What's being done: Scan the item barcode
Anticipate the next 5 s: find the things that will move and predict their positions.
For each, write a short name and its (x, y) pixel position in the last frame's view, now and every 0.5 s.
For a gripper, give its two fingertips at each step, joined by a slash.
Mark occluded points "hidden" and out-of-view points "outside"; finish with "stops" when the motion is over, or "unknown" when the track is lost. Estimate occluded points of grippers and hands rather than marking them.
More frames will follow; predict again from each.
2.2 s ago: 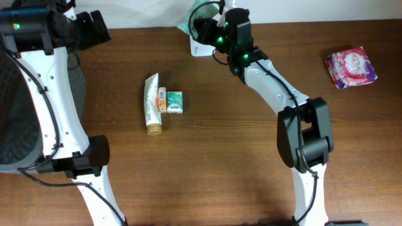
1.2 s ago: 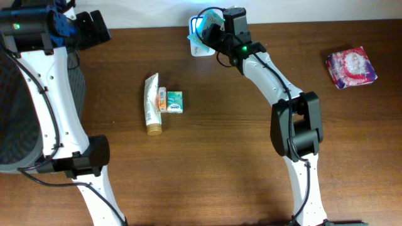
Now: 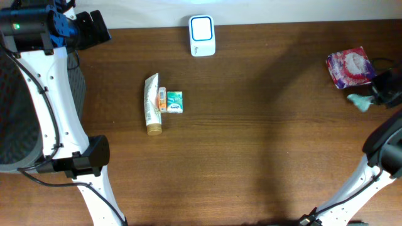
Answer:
teal wipes pouch: (364, 102) (357, 92) stops
small green tissue pack: (175, 102) (175, 102) (175, 102) (189, 101) (212, 99) (235, 106) (231, 102) (233, 100) (234, 104) (222, 68) (208, 44)
right gripper: (372, 102)/(371, 98) (287, 75)/(299, 75) (203, 84)/(213, 78) (190, 98)/(193, 87) (215, 99)/(219, 93) (234, 106)/(250, 105) (220, 105)/(231, 101) (242, 96)/(252, 99) (237, 103)/(242, 100) (223, 71)/(225, 68) (209, 47)/(211, 43)

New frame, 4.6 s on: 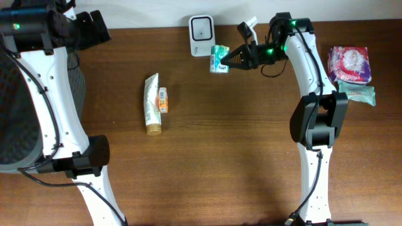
small green tissue pack: (219, 59) (205, 40) (220, 40) (275, 69) (331, 97) (365, 114) stops
small orange tissue pack: (163, 100) (163, 100) (163, 100) (163, 100) (163, 100) (163, 100) (163, 100) (168, 101) (202, 104) (241, 104) (256, 106)
right gripper: (221, 62)/(222, 60) (206, 44)/(208, 39) (219, 39)/(223, 36) (272, 55)/(282, 60) (326, 72)/(341, 85) (285, 73)/(301, 87) (171, 78)/(177, 75) (168, 105)/(168, 89) (200, 109)/(202, 99) (243, 97)/(259, 94) (243, 95)/(270, 96)

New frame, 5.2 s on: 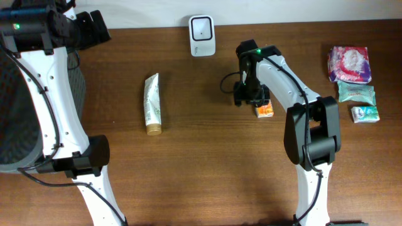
small orange tissue pack: (264, 107) (264, 107) (219, 92) (219, 103) (219, 106) (217, 74) (215, 55) hidden hidden hidden hidden
right gripper: (238, 104)/(265, 104) (242, 111)/(264, 112) (217, 92)/(219, 87) (220, 104)/(223, 99) (221, 108)/(225, 103) (219, 78)/(221, 74) (215, 58)/(216, 54) (209, 51)/(211, 46) (202, 44)/(206, 38) (242, 55)/(253, 54) (292, 70)/(313, 76)

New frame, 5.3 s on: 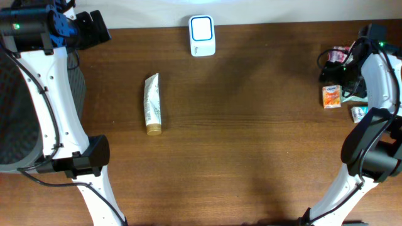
white tube with gold cap: (152, 104) (152, 104) (152, 104) (157, 104) (176, 101) (237, 120) (251, 125) (231, 121) (224, 121) (219, 123) (206, 69)
left gripper: (109, 39)/(99, 11) (109, 39)/(99, 11) (137, 55)/(116, 38) (171, 93)/(148, 95) (183, 99)/(169, 101) (235, 115)/(211, 106) (182, 84)/(148, 85) (164, 76)/(129, 80) stops
right gripper: (323, 79)/(349, 89) (260, 69)/(284, 81) (283, 71)/(310, 85) (289, 72)/(317, 87) (289, 72)/(317, 87) (289, 72)/(317, 87) (266, 98)/(293, 113) (231, 113)/(247, 118) (221, 112)/(228, 103) (216, 119)/(221, 113) (203, 65)/(206, 61)

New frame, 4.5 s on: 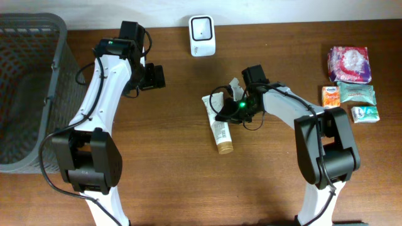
white tube with gold cap: (219, 123) (206, 69) (198, 37) (233, 68) (262, 106) (257, 108) (244, 104) (239, 102) (221, 60) (205, 20) (255, 45)
right gripper: (216, 119)/(221, 113) (203, 65)/(206, 61) (196, 34)/(197, 31) (227, 67)/(235, 64) (258, 103)/(274, 101) (268, 94)/(287, 99) (246, 99)/(261, 101) (235, 92)/(258, 96) (217, 60)/(234, 62) (201, 31)/(211, 30) (253, 41)/(267, 43)

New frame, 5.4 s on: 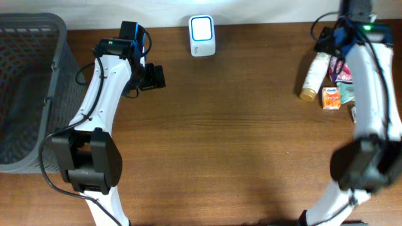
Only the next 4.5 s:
left gripper: (162, 78)/(127, 81) (162, 78)/(127, 81) (162, 78)/(127, 81) (162, 78)/(127, 81) (162, 78)/(127, 81) (162, 78)/(127, 81) (162, 78)/(127, 81) (161, 78)/(125, 81) (158, 77)/(121, 80) (147, 114)/(108, 110)
right gripper: (318, 51)/(337, 58) (297, 107)/(310, 95) (290, 147)/(294, 120) (285, 146)/(310, 134) (279, 136)/(317, 134) (280, 134)/(318, 132) (284, 133)/(322, 133) stops

